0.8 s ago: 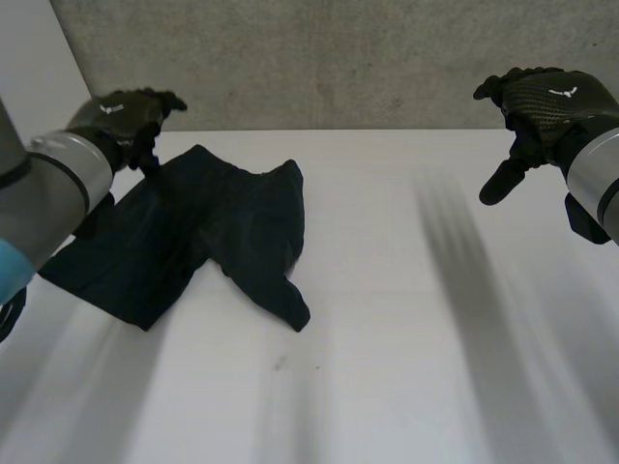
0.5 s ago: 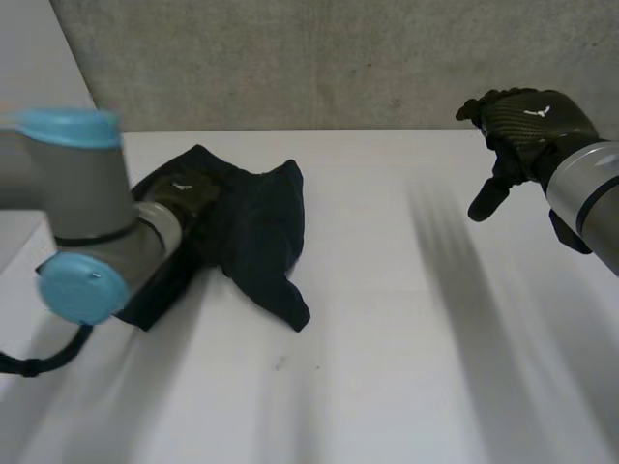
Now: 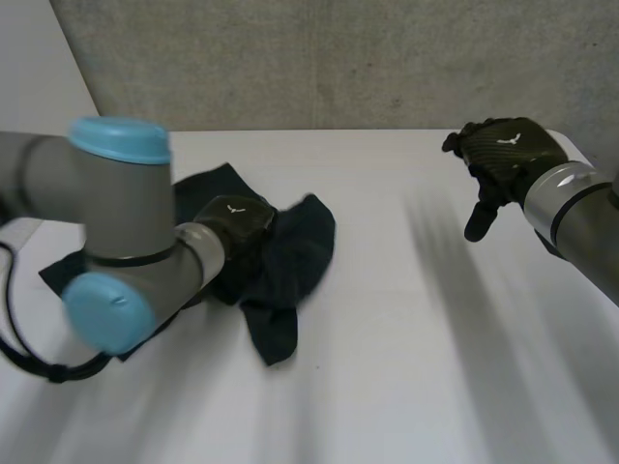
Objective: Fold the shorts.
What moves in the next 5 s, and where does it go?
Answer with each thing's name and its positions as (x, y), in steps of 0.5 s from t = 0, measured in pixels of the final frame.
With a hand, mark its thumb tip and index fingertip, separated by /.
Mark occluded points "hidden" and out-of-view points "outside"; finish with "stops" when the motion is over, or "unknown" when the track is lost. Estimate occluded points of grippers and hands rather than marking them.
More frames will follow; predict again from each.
dark shorts: (200, 263) (196, 290) (190, 291) (193, 301) (189, 305) (242, 306) (309, 306) (338, 241) (306, 77) (305, 72) (324, 173)
left robot hand: (254, 263)/(272, 227) (197, 269)/(212, 239) (190, 260)/(209, 222) (133, 318)/(168, 254) (152, 432)/(173, 329) (169, 382)/(186, 297) (179, 289)/(197, 235) (178, 184)/(194, 155) (158, 63)/(169, 46) (178, 59)/(188, 45) (224, 133)/(235, 116)
right robot hand: (470, 237)/(445, 148) (351, 343)/(314, 258) (321, 310)/(301, 249) (331, 267)/(312, 218) (332, 261)/(313, 214) (367, 248)/(349, 209) (412, 231)/(395, 202) (439, 186)/(425, 158) (440, 96)/(429, 59) (444, 110)/(434, 72) (449, 193)/(439, 160)

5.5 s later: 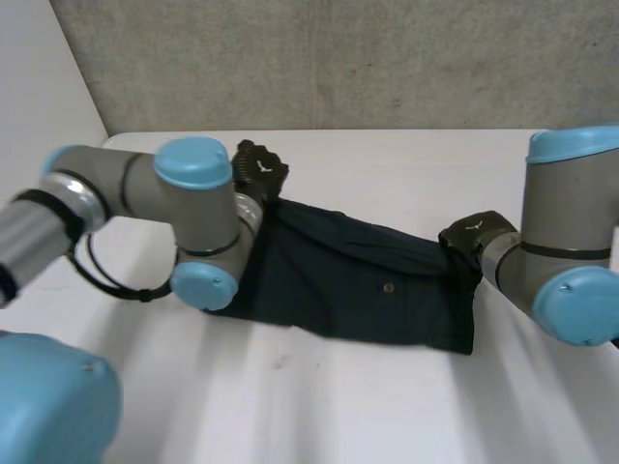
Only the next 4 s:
dark shorts: (343, 275) (351, 271) (353, 270) (374, 274) (380, 276) (375, 278) (359, 283) (344, 288) (335, 291)
left robot hand: (271, 208)/(281, 188) (295, 201)/(315, 141) (246, 235)/(272, 160) (223, 259)/(244, 170) (215, 268)/(235, 176) (212, 265)/(232, 170) (214, 246)/(233, 148) (217, 228)/(234, 126) (219, 217)/(235, 113)
right robot hand: (454, 276)/(443, 247) (471, 241)/(466, 171) (472, 318)/(464, 245) (512, 325)/(504, 268) (521, 336)/(506, 274) (496, 337)/(472, 265) (435, 308)/(402, 229) (375, 280)/(332, 194) (339, 263)/(290, 172)

